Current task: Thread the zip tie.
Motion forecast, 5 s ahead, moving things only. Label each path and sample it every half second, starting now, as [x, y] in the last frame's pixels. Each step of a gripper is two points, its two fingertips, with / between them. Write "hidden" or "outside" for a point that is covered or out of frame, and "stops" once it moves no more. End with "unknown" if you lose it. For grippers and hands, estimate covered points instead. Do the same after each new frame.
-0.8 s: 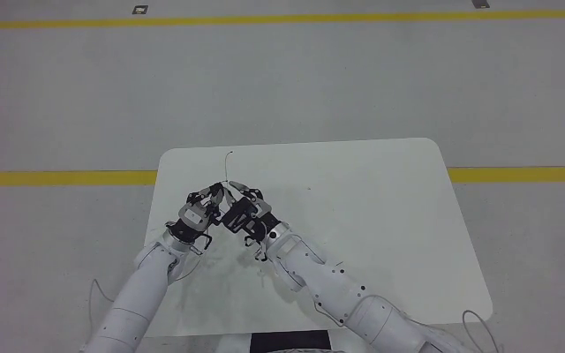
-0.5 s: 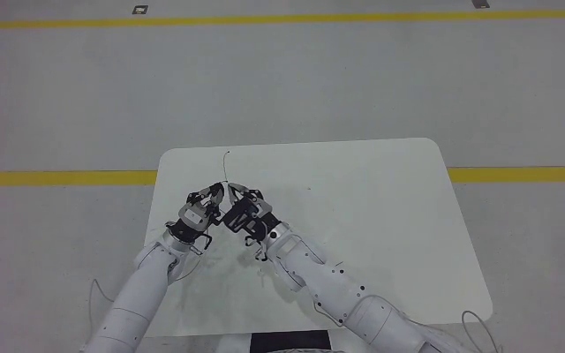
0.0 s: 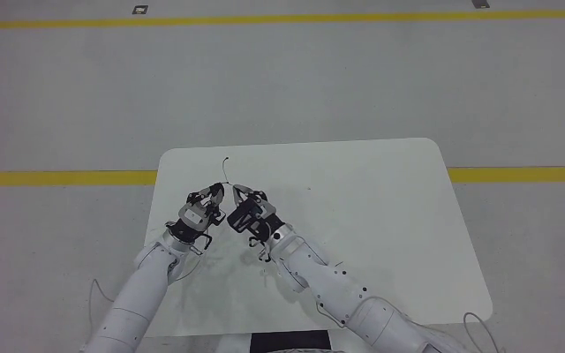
thin black tie: [224, 172] [226, 178] [229, 182] [233, 185] [237, 186] [240, 188] [242, 189] [243, 190] [245, 188] [252, 191] [252, 191]
robot's right gripper: [233, 185]/[234, 185] [238, 186]/[239, 186] [244, 187]/[244, 186] [248, 189]/[249, 188] [252, 191]/[253, 190] [256, 191]/[256, 191] [257, 192]/[258, 192] [269, 198]/[310, 175] [275, 196]/[322, 173] [290, 190]/[339, 170] [290, 190]/[339, 170]

